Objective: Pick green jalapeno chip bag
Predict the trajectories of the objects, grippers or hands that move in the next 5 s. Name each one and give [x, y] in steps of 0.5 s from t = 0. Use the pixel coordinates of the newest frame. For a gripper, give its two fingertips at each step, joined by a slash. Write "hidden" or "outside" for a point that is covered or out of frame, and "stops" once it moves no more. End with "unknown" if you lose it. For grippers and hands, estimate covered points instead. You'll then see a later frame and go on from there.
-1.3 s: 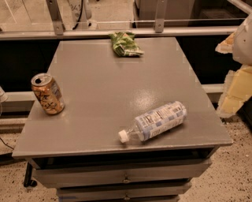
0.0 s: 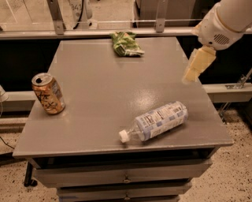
green jalapeno chip bag: [125, 45] [125, 45] [125, 45] [125, 45] [125, 45] [125, 45] [121, 45] [120, 46] [119, 43] [120, 40] [122, 39]
robot gripper with yellow fingers: [186, 81]/[193, 32] [167, 67]/[178, 27] [147, 54]/[162, 22] [133, 54]/[148, 29] [125, 56]/[139, 34] [121, 59]/[134, 38] [122, 55]/[128, 42] [123, 48]/[127, 41] [124, 43]/[127, 38] [127, 39]/[129, 34] [131, 37]/[133, 32]

